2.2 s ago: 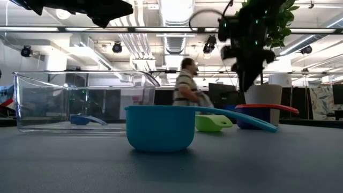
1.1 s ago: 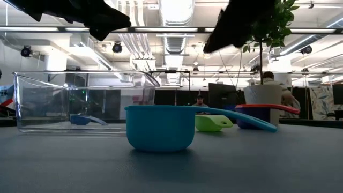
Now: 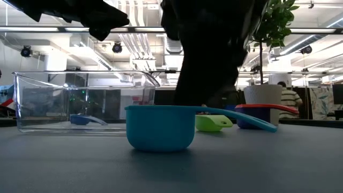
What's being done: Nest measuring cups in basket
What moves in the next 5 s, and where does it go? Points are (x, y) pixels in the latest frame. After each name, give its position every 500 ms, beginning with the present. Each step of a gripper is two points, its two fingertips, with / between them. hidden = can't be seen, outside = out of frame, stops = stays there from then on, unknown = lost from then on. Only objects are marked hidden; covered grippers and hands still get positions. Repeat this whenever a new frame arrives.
teal measuring cup: (173, 125) (195, 102) (233, 78) (257, 79) (258, 98) (258, 110) stops
green measuring cup: (211, 123) (211, 123) (211, 123) (211, 123) (211, 123) (211, 123) (211, 123) (212, 123) (226, 112) (244, 99) (263, 86)
robot's left gripper: (128, 21)/(126, 17) (128, 21)/(126, 18) (128, 21)/(126, 18) (131, 25)/(129, 21) (133, 25)/(131, 22) (137, 16)/(135, 13) (138, 19)/(138, 16) (137, 22)/(137, 19) (138, 24)/(137, 21) (137, 25)/(137, 23) (139, 19)/(138, 18)
robot's right gripper: (184, 108)/(190, 112) (193, 102)/(193, 102) (247, 57)/(247, 57) (263, 73)/(263, 73) (261, 87)/(261, 87) (253, 83)/(257, 85) (219, 84)/(223, 86) (208, 115)/(212, 116) (212, 109)/(212, 109) (241, 75)/(241, 76) (256, 80)/(256, 80)

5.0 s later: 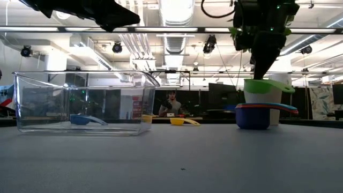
green measuring cup: (263, 86) (263, 104) (259, 108) stops
blue measuring cup: (84, 120) (84, 120) (84, 120) (84, 120) (84, 120) (84, 120) (84, 120) (84, 120) (85, 120) (90, 118) (99, 109)
robot's left gripper: (139, 19)/(138, 18) (138, 14)/(136, 12) (137, 33)/(136, 31) (105, 82)/(107, 81) (99, 105)/(100, 105) (95, 106)/(96, 107) (81, 107)/(80, 107) (83, 113)/(82, 114) (86, 115)/(86, 115) (88, 120)/(88, 121) (84, 116)/(83, 117)
robot's right gripper: (256, 80)/(256, 80) (251, 96)/(251, 96) (250, 95)/(249, 95) (245, 76)/(245, 77) (246, 65)/(245, 67) (245, 63)/(244, 64) (242, 62)/(241, 62) (241, 61)/(240, 62) stops

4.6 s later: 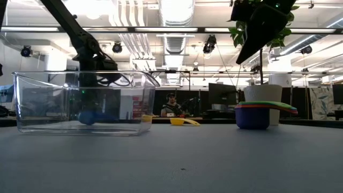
blue measuring cup: (91, 117) (100, 107) (110, 96) (121, 86) (141, 77) (162, 68) (167, 65) (167, 64) (167, 63) (166, 61) (180, 64)
robot's left gripper: (87, 120)/(87, 121) (84, 118)/(84, 119) (93, 115)/(93, 115) (120, 78)/(120, 78) (146, 64)/(146, 64) (158, 68)/(158, 68) (161, 65)/(161, 65) (161, 65)/(161, 65) (160, 65)/(160, 65) (160, 65)/(160, 65) (158, 56)/(158, 56)
robot's right gripper: (239, 60)/(239, 61) (239, 60)/(239, 61) (239, 60)/(238, 61) (224, 50)/(224, 51) (211, 41)/(212, 41) (208, 51)/(209, 49) (190, 46)/(195, 39) (174, 59)/(180, 50) (174, 64)/(177, 58) (179, 61)/(180, 59) (193, 61)/(193, 61)

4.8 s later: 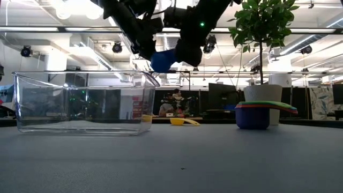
blue measuring cup: (166, 60) (201, 71) (236, 82) (257, 90) (258, 96) (259, 106) stops
robot's left gripper: (160, 65)/(160, 65) (154, 34)/(154, 33) (147, 33)/(147, 33) (150, 37)/(150, 37) (153, 44)/(153, 43) (154, 27)/(154, 27) (141, 10)/(141, 10) (137, 13)/(137, 13) stops
robot's right gripper: (181, 61)/(181, 61) (222, 59)/(222, 59) (258, 75)/(258, 75) (270, 84)/(270, 84) (271, 81)/(269, 76) (228, 57)/(230, 58) (198, 76)/(202, 76) (183, 102)/(189, 100) (187, 116)/(194, 114) (187, 122)/(193, 120) (189, 122)/(192, 120)

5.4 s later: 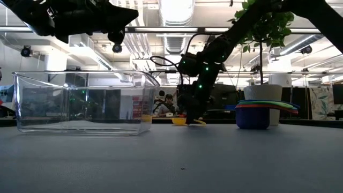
yellow measuring cup: (184, 121) (193, 95) (235, 73) (259, 88) (260, 103) (260, 103) (260, 103) (260, 103) (258, 103) (257, 103) (255, 103)
robot's left gripper: (137, 13)/(137, 13) (137, 15)/(137, 15) (138, 17)/(138, 17) (138, 20)/(138, 20) (138, 21)/(138, 20) (137, 22)/(137, 22) (136, 21)/(136, 21) (137, 23)/(137, 23) (141, 25)/(141, 25) (141, 25)/(141, 25) (133, 10)/(133, 10)
robot's right gripper: (191, 121)/(195, 119) (202, 95)/(204, 95) (248, 68)/(250, 68) (268, 86)/(271, 85) (269, 90)/(274, 90) (270, 91)/(276, 91) (266, 90)/(273, 94) (270, 102)/(277, 105) (258, 93)/(269, 101) (254, 93)/(268, 100) (252, 104)/(267, 107)

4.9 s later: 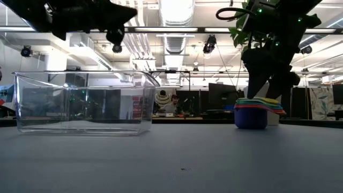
teal measuring cup: (255, 112) (250, 111) (246, 110) (241, 109) (241, 109) (241, 109) (240, 110) (238, 111) stops
green measuring cup: (256, 108) (252, 108) (247, 107) (243, 107) (243, 107) (243, 107) (241, 107) (239, 108) stops
blue measuring cup: (256, 106) (252, 105) (248, 105) (244, 105) (244, 105) (244, 105) (242, 105) (240, 106) stops
yellow measuring cup: (255, 102) (252, 103) (249, 103) (247, 104) (247, 104) (247, 104) (244, 104) (241, 104) (238, 104) stops
purple measuring cup: (252, 117) (247, 116) (242, 115) (237, 113) (237, 113) (237, 113) (237, 114) (235, 116) stops
red measuring cup: (254, 114) (249, 113) (244, 112) (240, 110) (240, 110) (240, 110) (238, 111) (237, 113) stops
robot's left gripper: (135, 12)/(135, 12) (131, 11)/(131, 11) (130, 11)/(130, 11) (130, 12)/(130, 11) (132, 15)/(132, 15) (132, 15)/(132, 15) (132, 15)/(132, 15) (132, 15)/(132, 15) (132, 17)/(132, 17) (132, 18)/(132, 18) (131, 20)/(131, 20)
robot's right gripper: (251, 100)/(266, 105) (258, 110)/(275, 111) (257, 112)/(274, 112) (257, 113)/(265, 109) (252, 94)/(255, 91) (240, 82)/(241, 83) (239, 87)/(239, 87) (232, 105)/(232, 105) (235, 77)/(235, 77) (255, 88)/(247, 86) (253, 93)/(245, 92)

